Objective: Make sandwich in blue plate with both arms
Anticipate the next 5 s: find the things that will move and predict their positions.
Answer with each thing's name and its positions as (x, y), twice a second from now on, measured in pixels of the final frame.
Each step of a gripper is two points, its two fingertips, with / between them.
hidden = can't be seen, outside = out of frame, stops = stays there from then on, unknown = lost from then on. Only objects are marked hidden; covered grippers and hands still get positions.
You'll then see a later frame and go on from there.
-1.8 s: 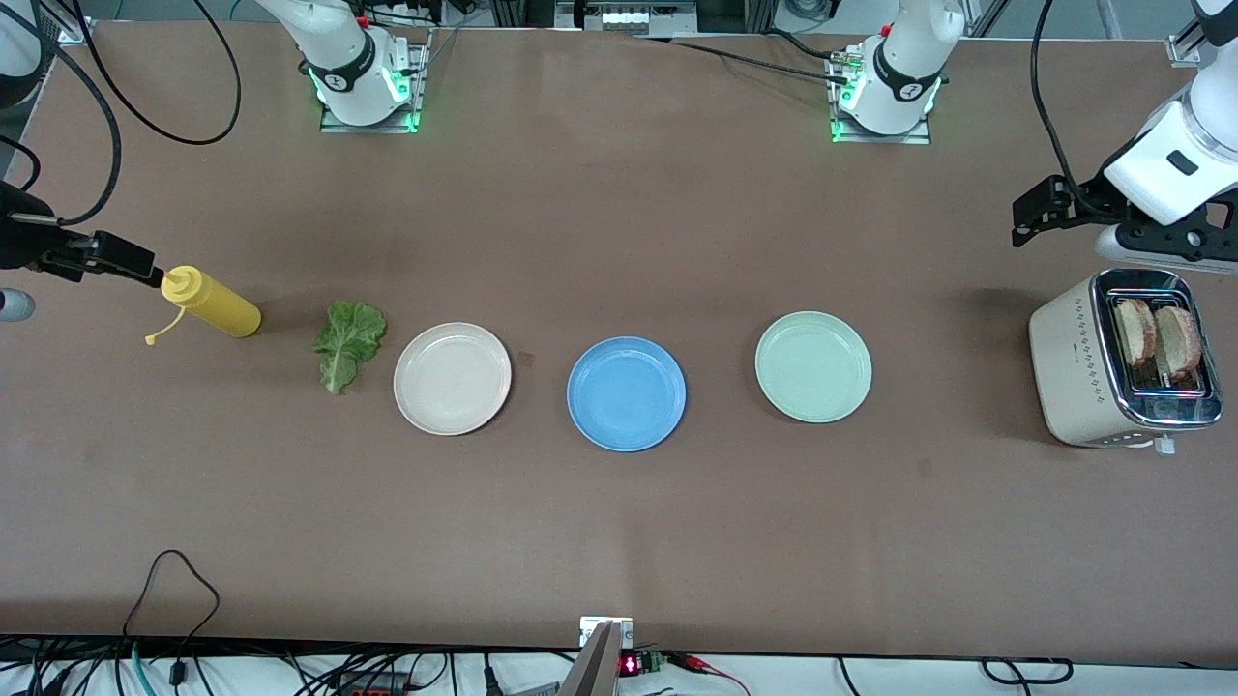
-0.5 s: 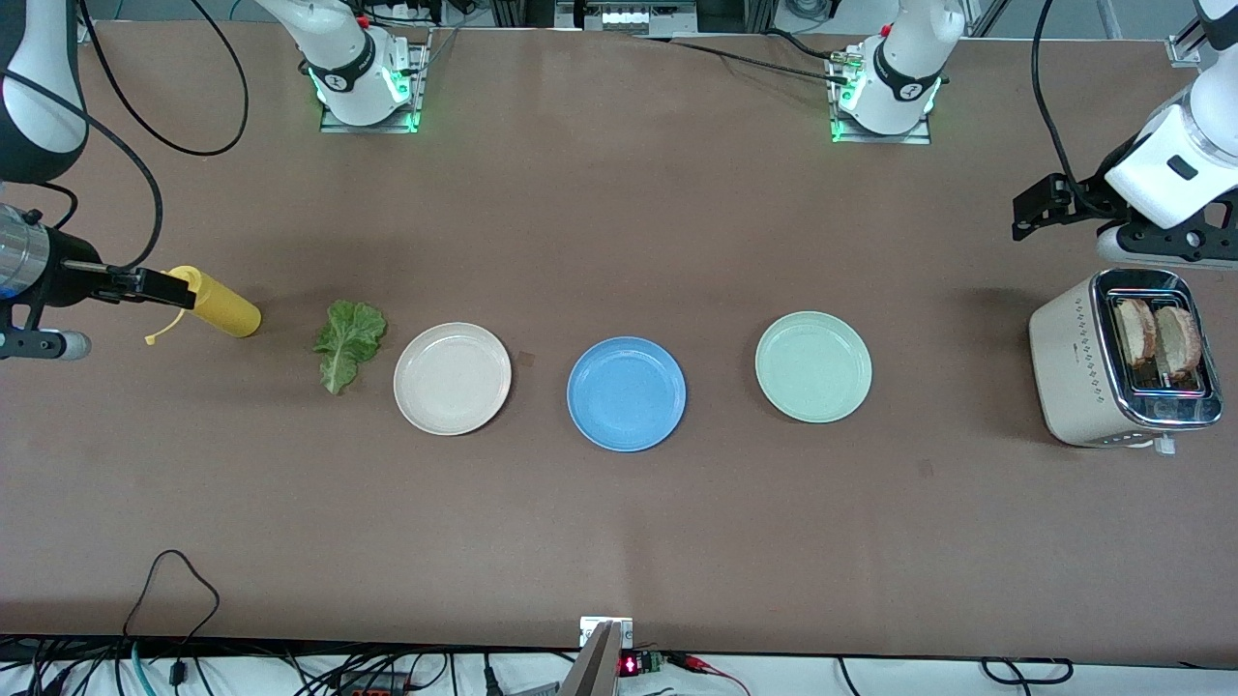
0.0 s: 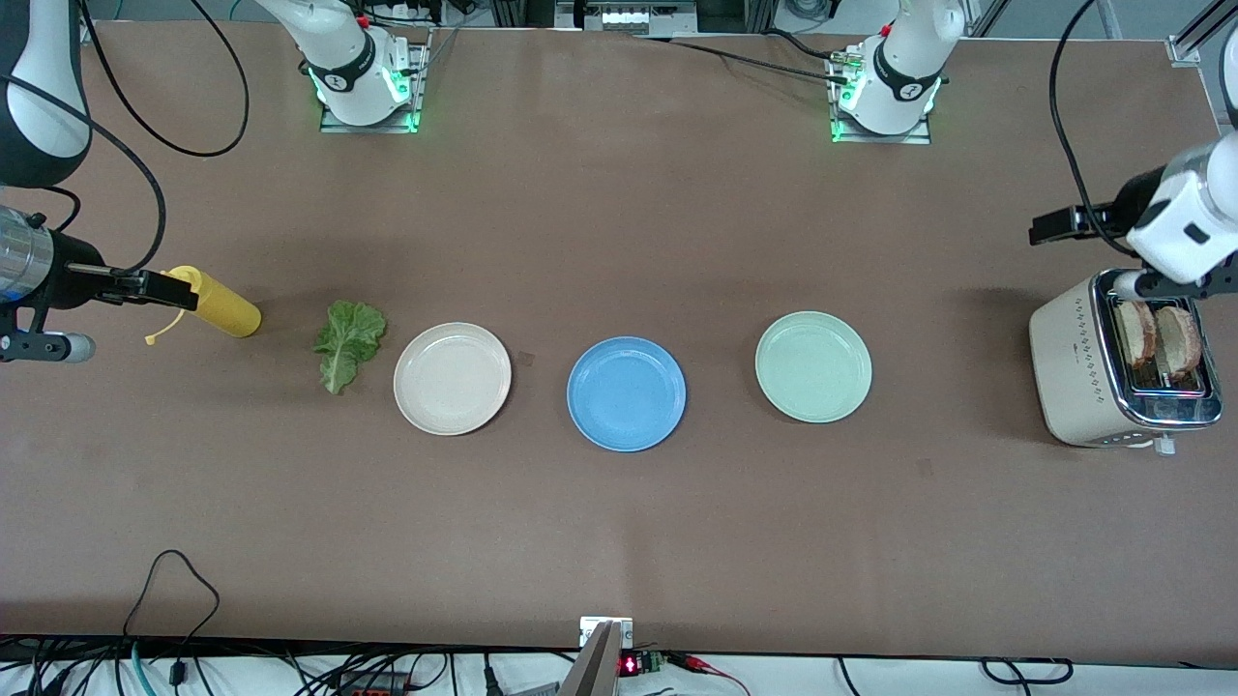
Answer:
bread slice: (1130, 336) (1130, 336) (1130, 336) (1130, 336) (1130, 336) (1137, 325) (1099, 308) (981, 314) (782, 294) (673, 336) (644, 353)
robot's left gripper: (1032, 236)/(1102, 232) (1093, 298)/(1169, 305) (1127, 328)/(1180, 333) (1122, 323)/(1160, 326) (1123, 327)/(1140, 329) (1145, 317)/(1151, 318) (1173, 265)/(1181, 266) (992, 300)/(998, 302) (800, 284)/(804, 286) (689, 332)/(692, 334) (660, 366)/(661, 367)
robot's right gripper: (123, 298)/(191, 303) (142, 305)/(208, 310) (154, 311)/(218, 316) (157, 312)/(220, 317) (160, 313)/(223, 317) (198, 350)/(258, 353) (257, 372)/(312, 376) (289, 373)/(339, 377) (300, 369)/(349, 372) (304, 367)/(353, 370) (325, 368)/(340, 369)

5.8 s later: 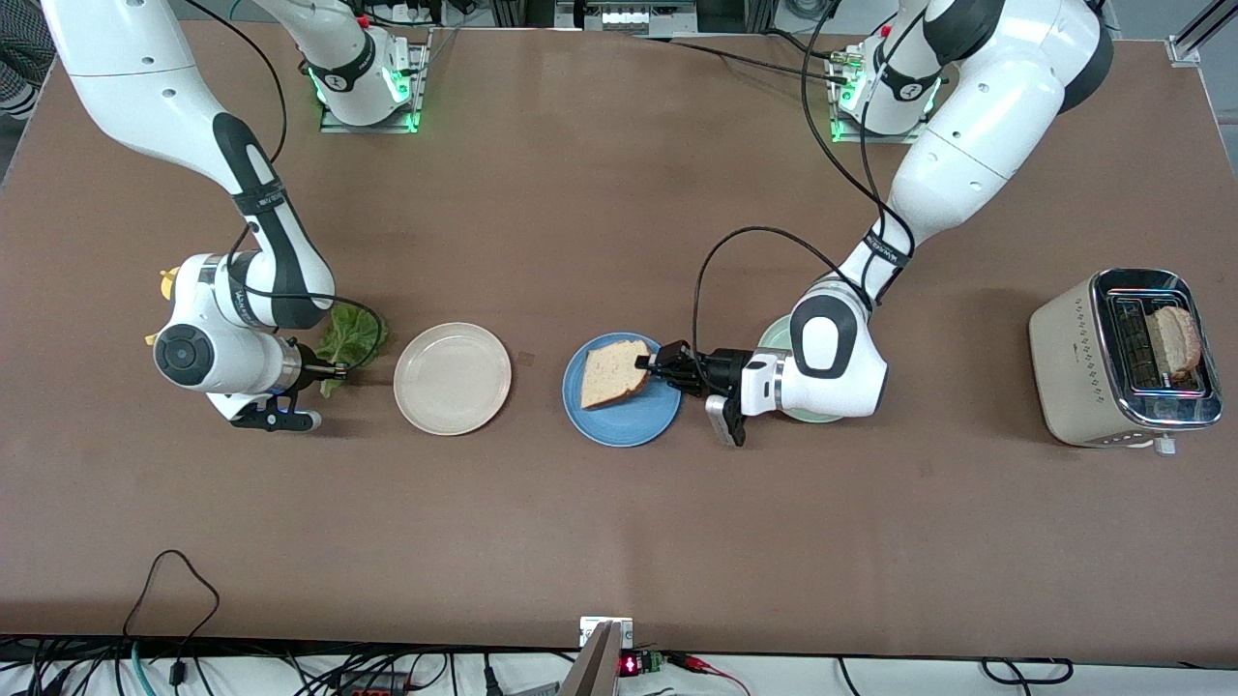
green lettuce leaf: (348, 344) (352, 345) (397, 335) (520, 358) (612, 377) (626, 378) stops
robot's left gripper: (635, 363)/(638, 367) (668, 350)/(683, 377) (747, 320)/(786, 354) (858, 329)/(914, 366) (963, 310)/(1043, 337) (972, 293)/(1055, 319) stops
robot's right gripper: (331, 373)/(333, 373) (323, 372)/(325, 372) (359, 366)/(361, 367) (485, 369)/(487, 371) (573, 389)/(574, 391) (590, 378)/(596, 389) (570, 378)/(591, 418) (462, 374)/(496, 414) (333, 333)/(379, 361) (220, 277)/(277, 279) (139, 266)/(188, 239)

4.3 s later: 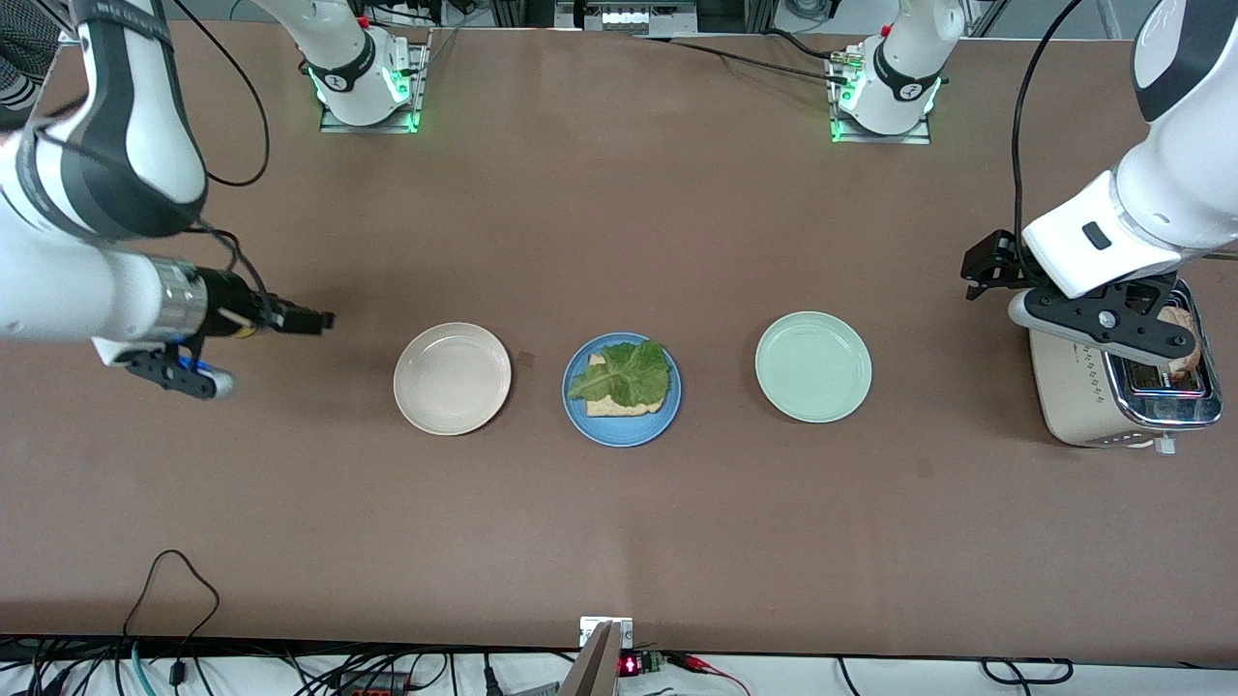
robot's right gripper: (273, 302)/(326, 319) (167, 263)/(221, 249) (135, 276)/(174, 234) (124, 285)/(144, 230) (123, 286)/(134, 229) (150, 284)/(159, 232) (169, 299)/(176, 249) (195, 313)/(203, 265) (210, 332)/(219, 284) (230, 337)/(236, 290) (256, 341)/(259, 307)

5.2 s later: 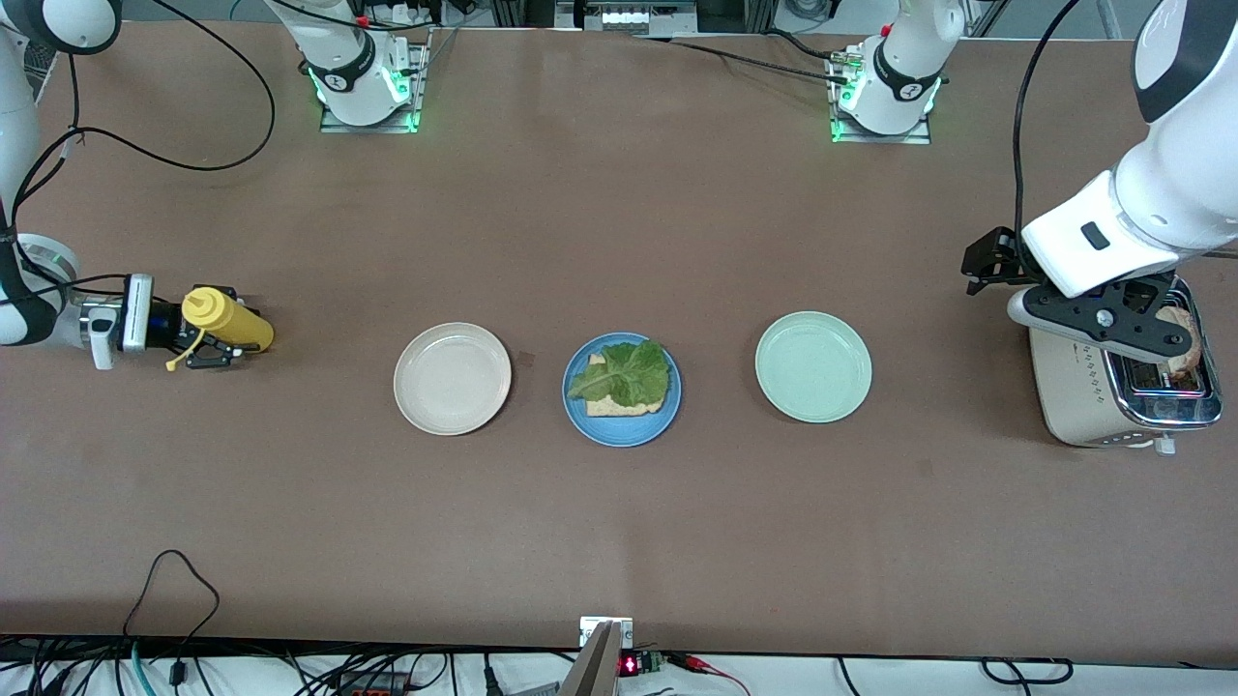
yellow mustard bottle: (228, 319) (230, 350) (310, 367) (402, 362) (492, 358) (509, 358) (483, 373) (391, 375) (244, 343) (187, 320) (199, 316)
robot's left gripper: (972, 287)/(1055, 312) (972, 287)/(1054, 312) (972, 287)/(1054, 312) (972, 287)/(1054, 312) (972, 287)/(1054, 312) (972, 287)/(1054, 312) (972, 287)/(1054, 312) (973, 287)/(1055, 312) (1036, 275)/(1119, 291) (1131, 300)/(1204, 299) (1145, 350)/(1216, 346)
robot's right gripper: (261, 346)/(263, 314) (257, 383)/(260, 348) (312, 402)/(315, 364) (382, 399)/(386, 362) (445, 386)/(452, 351) (483, 384)/(490, 351) (464, 395)/(473, 362) (342, 407)/(352, 369) (225, 378)/(228, 341) (213, 349)/(217, 315) (233, 344)/(238, 312)

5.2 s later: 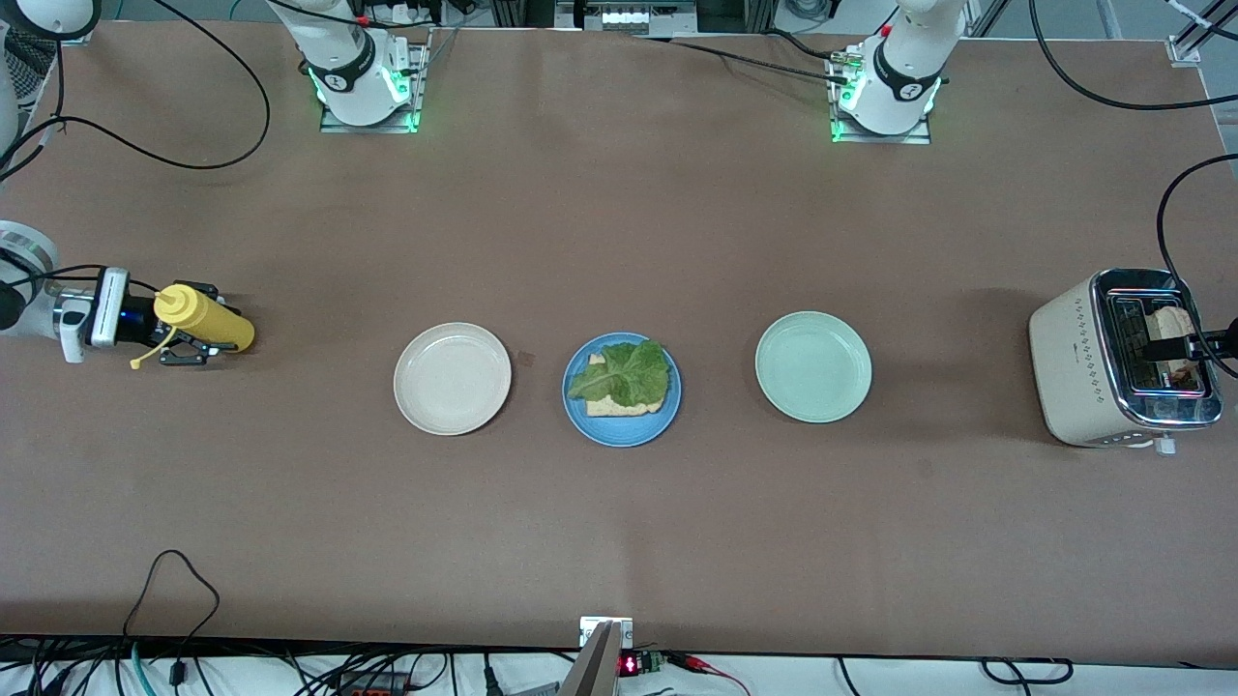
bread slice: (1170, 344) (1170, 344) (1170, 344) (1172, 337) (1126, 325) (1054, 313) (843, 304) (702, 312) (629, 343) (614, 353) (614, 367)
robot's left gripper: (1146, 353)/(1215, 347) (1149, 346)/(1207, 342) (1161, 341)/(1183, 339) (1175, 333)/(1182, 332) (1217, 292)/(1225, 291) (1075, 298)/(1082, 299) (854, 273)/(860, 275) (723, 305)/(728, 307) (646, 335)/(650, 336) (629, 346)/(631, 348) (635, 361)/(637, 364)
robot's right gripper: (239, 345)/(243, 313) (244, 348)/(249, 311) (231, 351)/(239, 303) (190, 337)/(203, 290) (103, 355)/(123, 304) (37, 343)/(58, 282) (27, 308)/(58, 234) (134, 279)/(177, 206) (187, 274)/(254, 227) (118, 262)/(193, 241) (85, 252)/(162, 239)

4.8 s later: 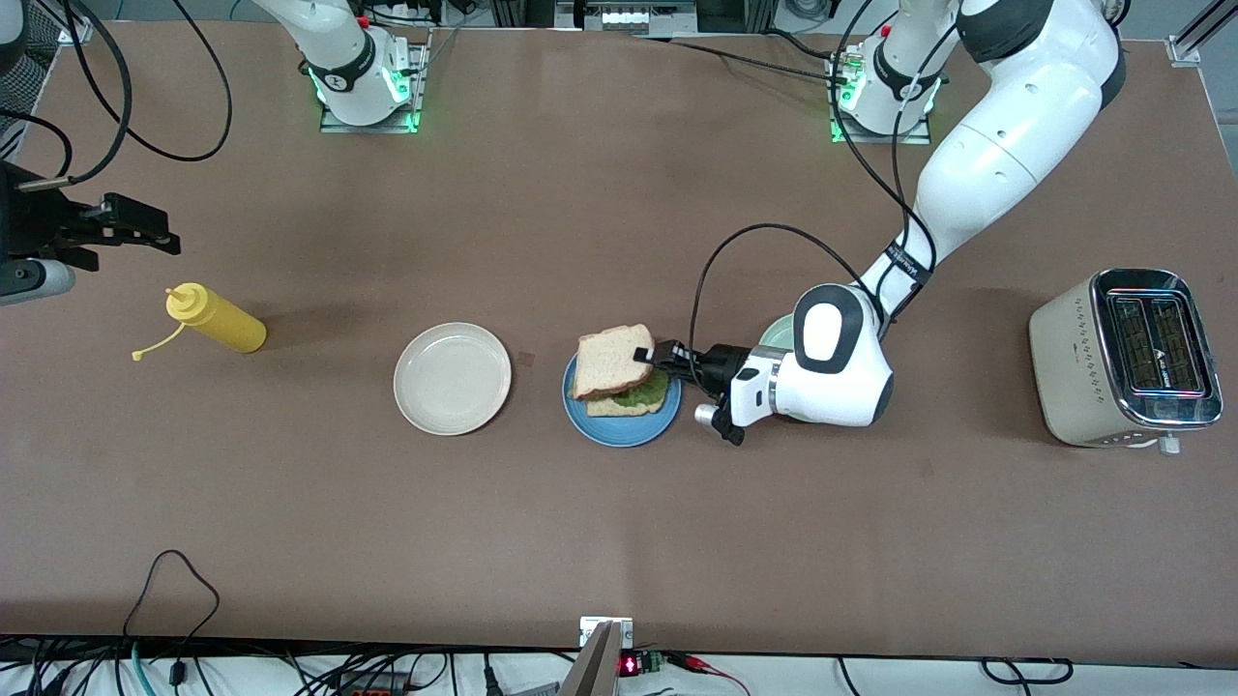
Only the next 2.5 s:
robot's left gripper: (634, 353)/(636, 355) (640, 366)/(648, 376) (701, 335)/(721, 363) (802, 297)/(842, 328) (910, 245)/(981, 268) (1022, 236)/(1105, 244)
robot's right gripper: (98, 262)/(174, 247) (83, 241)/(157, 233) (86, 295)/(160, 288) (79, 281)/(154, 273) (83, 269)/(158, 267) (83, 268)/(158, 267)

